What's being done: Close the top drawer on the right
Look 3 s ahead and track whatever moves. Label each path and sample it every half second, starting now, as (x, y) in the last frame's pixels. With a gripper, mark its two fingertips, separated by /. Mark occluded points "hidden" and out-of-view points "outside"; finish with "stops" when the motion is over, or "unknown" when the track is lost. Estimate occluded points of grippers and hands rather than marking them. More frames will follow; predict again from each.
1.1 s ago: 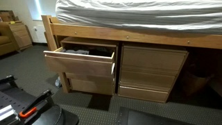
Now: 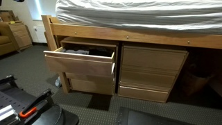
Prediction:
gripper: outside (11, 44)/(6, 42) (16, 55)/(18, 51) (22, 58)/(27, 53) (39, 65)/(46, 58) (40, 68)/(47, 61) (43, 79)/(50, 71)

